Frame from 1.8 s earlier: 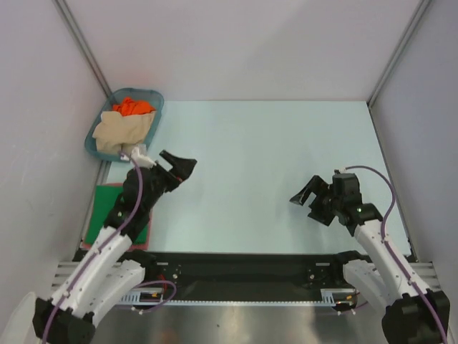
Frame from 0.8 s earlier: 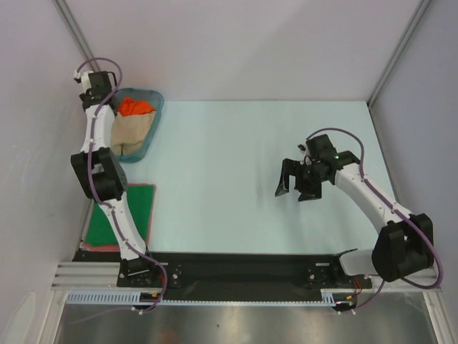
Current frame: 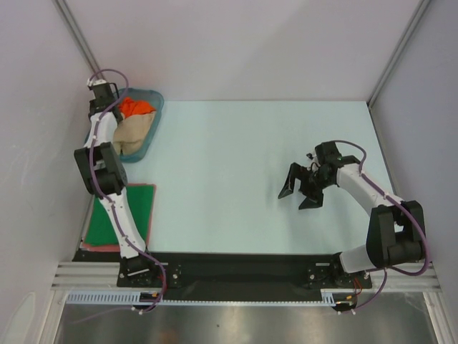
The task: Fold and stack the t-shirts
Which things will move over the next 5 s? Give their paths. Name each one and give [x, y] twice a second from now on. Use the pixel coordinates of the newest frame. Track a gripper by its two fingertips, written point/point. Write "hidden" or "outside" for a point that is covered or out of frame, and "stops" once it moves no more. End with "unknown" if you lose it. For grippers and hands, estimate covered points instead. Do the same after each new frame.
tan t-shirt: [123, 132] [130, 124] [138, 110] [175, 114] [220, 151] [260, 184] [260, 184] [260, 184] [261, 184] [267, 180] [279, 171]
robot's left gripper: [105, 122]/[114, 119] [116, 115]/[116, 115] [130, 59]/[130, 59] [209, 58]/[209, 58] [216, 96]/[240, 96] [230, 185]/[247, 192] [244, 182]/[263, 187] [251, 180]/[261, 182] [254, 186]/[262, 187] [248, 175]/[248, 175] [184, 137]/[184, 137]
robot's right gripper: [279, 197]/[298, 207] [278, 199]/[297, 210] [275, 195]/[293, 206] [277, 187]/[294, 198] [284, 188]/[303, 198] [275, 203]/[294, 205] [277, 206]/[291, 207] [280, 207]/[287, 208] [282, 205]/[284, 206] [297, 192]/[297, 192] [368, 144]/[368, 144]

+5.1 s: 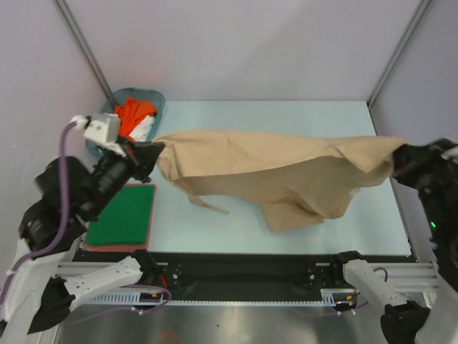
tan t-shirt: [278, 172] [288, 193] [276, 166] [276, 165] [275, 165] [274, 164] [273, 161] stops
robot's left gripper: [165, 142]/[165, 142] [188, 137]/[188, 137] [201, 107]/[216, 108] [176, 133]/[193, 133] [164, 181]/[174, 177] [167, 175]/[176, 171] [166, 179]/[176, 174] [169, 187]/[178, 182] [170, 185]/[177, 181] [176, 181]/[176, 181] [179, 181]/[179, 181]
robot's right gripper: [398, 142]/[398, 142] [394, 111]/[394, 111] [334, 100]/[343, 103] [322, 136]/[338, 142] [308, 200]/[316, 205] [328, 189]/[335, 193] [328, 167]/[344, 175] [322, 203]/[334, 212] [325, 208]/[337, 218] [326, 220]/[339, 231] [323, 229]/[331, 236]

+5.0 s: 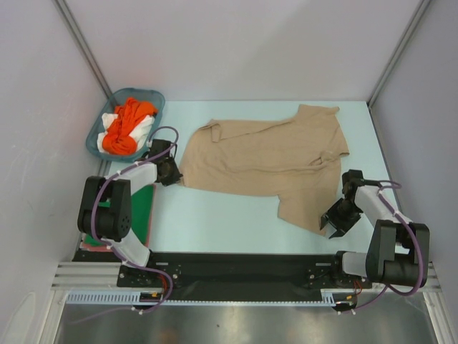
tan t-shirt: [273, 160] [273, 160] [274, 157] [277, 127] [286, 141] [275, 174] [273, 182] [269, 176] [268, 175] [267, 179] [267, 181]
robot's left gripper: [179, 181]/[179, 181] [179, 179]/[179, 179] [181, 169]/[181, 169] [164, 92]/[164, 92] [100, 73]/[100, 73] [135, 59]/[135, 59] [193, 107]/[193, 107] [191, 110]/[191, 110] [190, 112]/[190, 112] [190, 127]/[190, 127] [184, 129]/[184, 129]
robot's right gripper: [322, 229]/[330, 236] [323, 231]/[326, 235] [337, 197]/[337, 197] [410, 94]/[410, 94] outside [433, 50]/[433, 50] [350, 106]/[350, 106] [338, 119]/[338, 119] [341, 126]/[341, 126] [339, 149]/[339, 149] [339, 154]/[339, 154]

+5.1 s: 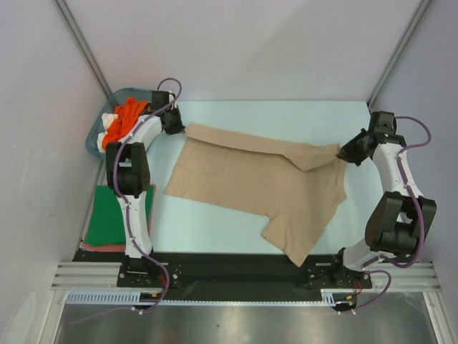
robot's left gripper: [184, 131]/[184, 131] [186, 139]/[186, 139] [186, 141]/[186, 141] [185, 141]/[185, 141] [185, 141]/[185, 141] [181, 142]/[185, 141] [184, 129]/[188, 127] [195, 129]/[199, 127] [197, 128]/[201, 126] [198, 133]/[201, 131] [197, 134]/[202, 132]
robot's right gripper: [339, 156]/[339, 156] [341, 162]/[341, 162] [340, 164]/[340, 164] [336, 175]/[336, 175] [327, 191]/[327, 191] [326, 185]/[326, 185] [324, 183]/[324, 183] [315, 195]/[316, 198] [336, 143]/[346, 152] [335, 156]/[341, 160] [342, 154]/[351, 160]

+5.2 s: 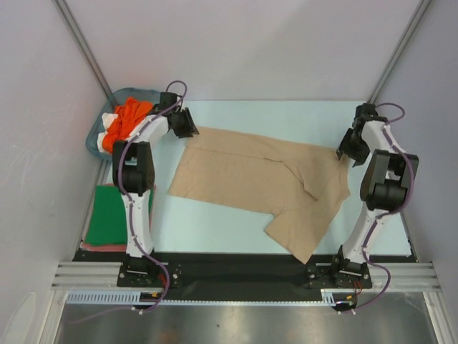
robot's left gripper: [194, 135]/[199, 133] [207, 153]/[213, 152] [208, 162]/[214, 161] [212, 159]/[218, 158] stops
robot's right gripper: [340, 159]/[353, 165] [297, 175]/[299, 175] [305, 178]/[308, 178] [303, 163]/[316, 162] [301, 179]/[306, 178] [305, 173]/[305, 173] [311, 146]/[315, 146] [305, 150]/[313, 151] [307, 156]/[315, 160] [307, 151]/[313, 155] [307, 145]/[309, 147]

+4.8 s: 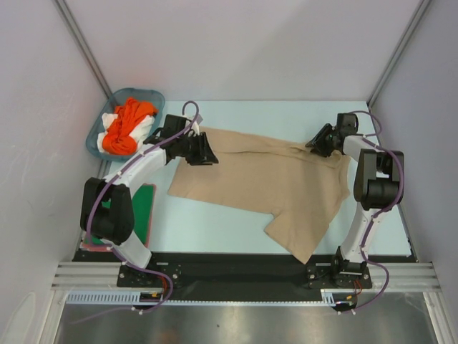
robot's left gripper: [212, 163]/[217, 161] [212, 163]/[217, 162] [213, 165]/[218, 163] [211, 167]/[216, 165] [210, 168]/[215, 166] [243, 171]/[248, 170] [275, 174]/[280, 174] [277, 171]/[283, 171] [280, 173]/[284, 173] [281, 176]/[284, 176] [282, 176]/[284, 176]
robot's right gripper: [307, 145]/[312, 150] [305, 149]/[308, 152] [307, 148]/[307, 148] [303, 151]/[303, 151] [280, 171]/[281, 173] [318, 166]/[323, 172] [322, 186]/[330, 193] [320, 186]/[329, 193] [320, 183]/[326, 189] [320, 183]/[324, 187] [320, 185]/[321, 186]

